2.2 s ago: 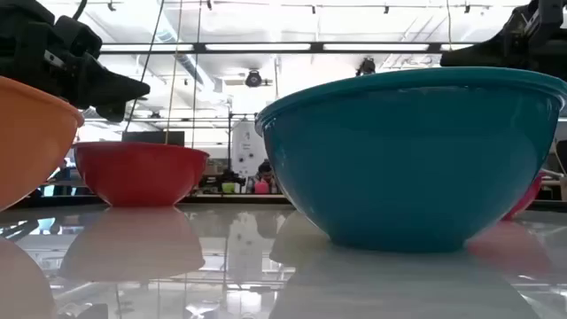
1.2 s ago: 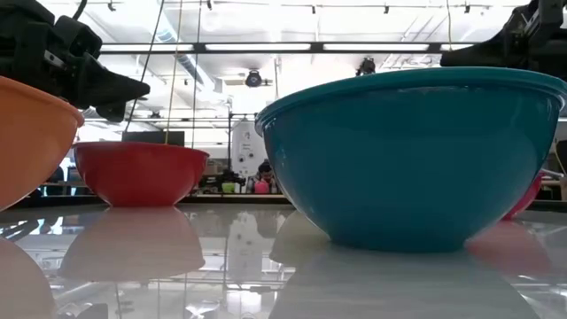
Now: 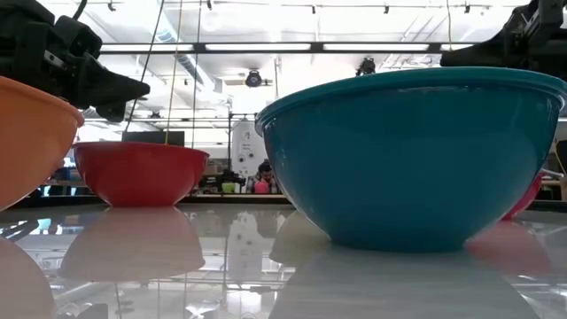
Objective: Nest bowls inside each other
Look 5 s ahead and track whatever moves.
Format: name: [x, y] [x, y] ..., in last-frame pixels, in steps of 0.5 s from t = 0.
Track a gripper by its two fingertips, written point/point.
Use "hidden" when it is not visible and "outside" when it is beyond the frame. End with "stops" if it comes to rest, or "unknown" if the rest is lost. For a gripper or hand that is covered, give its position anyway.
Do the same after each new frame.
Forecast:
robot's left gripper: [148, 87]/[147, 87] [148, 88]/[147, 87] [148, 88]/[147, 87] [148, 87]/[147, 87] [148, 88]/[147, 87] [148, 88]/[147, 87] [148, 87]/[147, 87] [148, 77]/[148, 76] [152, 75]/[151, 74] [151, 92]/[150, 91] [161, 101]/[161, 98]
robot's right gripper: [440, 60]/[439, 64] [440, 60]/[439, 64] [440, 60]/[439, 64] [440, 60]/[439, 64] [440, 60]/[439, 64] [440, 62]/[439, 65] [440, 60]/[439, 63] [442, 45]/[441, 49] [432, 83]/[432, 88] [419, 102]/[419, 105] [397, 83]/[398, 91]

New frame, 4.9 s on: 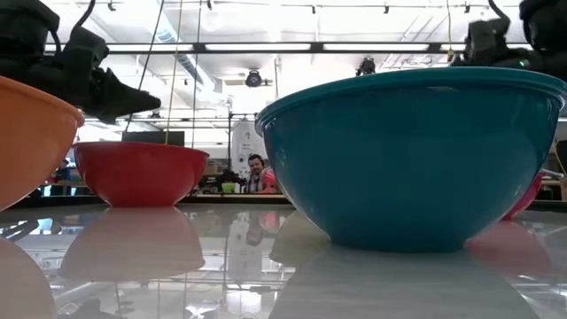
orange bowl: [18, 142] [18, 142] [18, 142] [18, 142] [18, 142] [18, 142] [18, 142] [18, 142] [36, 138] [86, 144] [143, 154]
robot's left gripper: [159, 102]/[159, 100] [164, 112]/[164, 107] [180, 102]/[180, 95] [196, 109]/[197, 104] [207, 81]/[209, 74] [202, 90]/[202, 85] [78, 107]/[56, 92] [71, 128]/[48, 118] [52, 168]/[46, 167] [136, 131]/[136, 131] [171, 127]/[171, 126]
robot's right gripper: [404, 91]/[405, 97] [382, 89]/[385, 100] [381, 105]/[386, 114] [356, 119]/[362, 127] [328, 107]/[334, 111] [306, 138]/[311, 137] [299, 136]/[305, 136] [297, 131]/[303, 133] [285, 118]/[293, 123] [224, 35]/[233, 47] [203, 113]/[218, 113]

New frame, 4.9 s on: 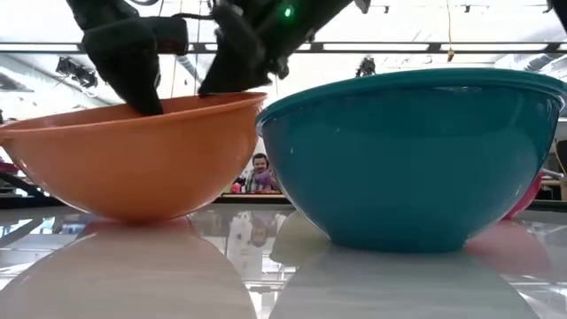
orange bowl: [135, 156] [177, 145] [166, 82] [167, 87] [154, 103] hidden hidden hidden hidden hidden hidden
robot's left gripper: [168, 129]/[168, 129] [173, 119]/[173, 119] [147, 14]/[144, 2] [150, 2]/outside [161, 12]/[165, 8] [163, 18]/[167, 15] [151, 41]/[155, 39] [141, 36]/[144, 33] [172, 51]/[177, 49] [241, 101]/[241, 102] [305, 138]/[304, 131]
robot's right gripper: [201, 97]/[217, 99] [219, 124]/[222, 124] [203, 85]/[206, 87] [211, 88]/[214, 90] [186, 121]/[196, 126] [180, 96]/[196, 106] [191, 86]/[206, 93] [247, 80]/[259, 90] [322, 108]/[332, 120] [363, 126]/[367, 140] [371, 142]/[377, 147]

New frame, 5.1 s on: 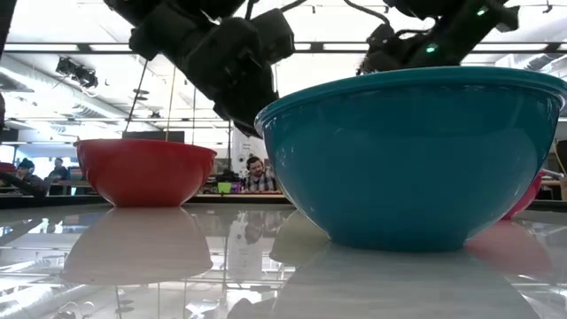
green bowl: hidden hidden hidden [187, 89] [172, 131] hidden hidden hidden hidden hidden hidden
teal bowl: [409, 155] [409, 155] [409, 155] [409, 155] [409, 155] [409, 155] [409, 155] [409, 155] [409, 155] [409, 155] [357, 157]
robot's left gripper: [305, 143]/[305, 137] [277, 128]/[279, 126] [215, 84]/[218, 82] [191, 43]/[194, 40] [169, 58]/[174, 58] [166, 60]/[171, 60] [162, 61]/[167, 61] [163, 61]/[168, 62] [160, 63]/[165, 63] [181, 79]/[184, 80] [202, 75]/[208, 69]
robot's right gripper: [358, 133]/[370, 136] [359, 172]/[376, 176] [319, 179]/[320, 180] [236, 95]/[237, 96] [192, 127]/[199, 131] [202, 104]/[220, 111] [209, 116]/[225, 119] [212, 115]/[226, 113] [270, 53]/[278, 57] [350, 104]/[345, 119] [367, 176]/[364, 177]

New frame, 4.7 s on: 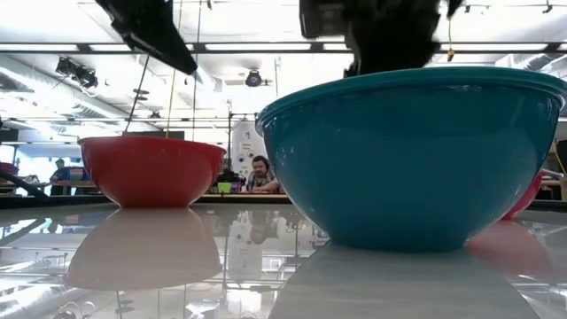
teal bowl: [409, 155] [323, 158] [259, 148] [257, 143] [251, 141] [233, 138] [228, 130] hidden hidden hidden hidden
robot's left gripper: [193, 71]/[197, 68] [214, 87]/[220, 82] [228, 109]/[240, 104] [226, 99]/[236, 95] [226, 102]/[239, 96] [232, 111]/[233, 111] [222, 103]/[222, 103] [193, 71]/[193, 71] [159, 99]/[161, 99] [147, 116]/[162, 118] [187, 87]/[198, 82]
robot's right gripper: [356, 141]/[352, 149] [336, 166]/[337, 166] [276, 106]/[277, 105] [281, 107]/[283, 107] [274, 103]/[275, 103] [266, 103]/[270, 102] [283, 116]/[291, 115] [322, 124]/[342, 115] [343, 132]/[361, 121] [395, 129]/[405, 115] [470, 169]/[470, 160]

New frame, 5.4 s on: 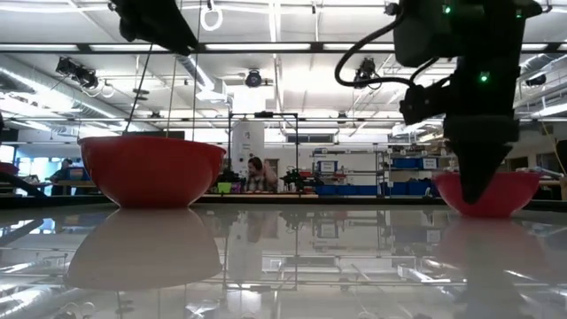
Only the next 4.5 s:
small pink bowl: [486, 193] [346, 128] [231, 99] [185, 115] hidden hidden hidden hidden hidden hidden
robot's left gripper: [190, 55]/[198, 48] [178, 49]/[186, 46] [164, 80]/[173, 79] [159, 72]/[166, 72] [157, 73]/[165, 72] [153, 76]/[159, 73] [191, 76]/[193, 64] [242, 66]/[245, 52] [199, 14]/outside [177, 61]/[175, 51]
robot's right gripper: [469, 203]/[470, 197] [307, 137]/[308, 137] [211, 84]/[212, 84] [155, 112]/[159, 114] [173, 108]/[194, 115] [204, 127]/[222, 128] [287, 82]/[295, 93] [361, 55]/[366, 71] outside outside

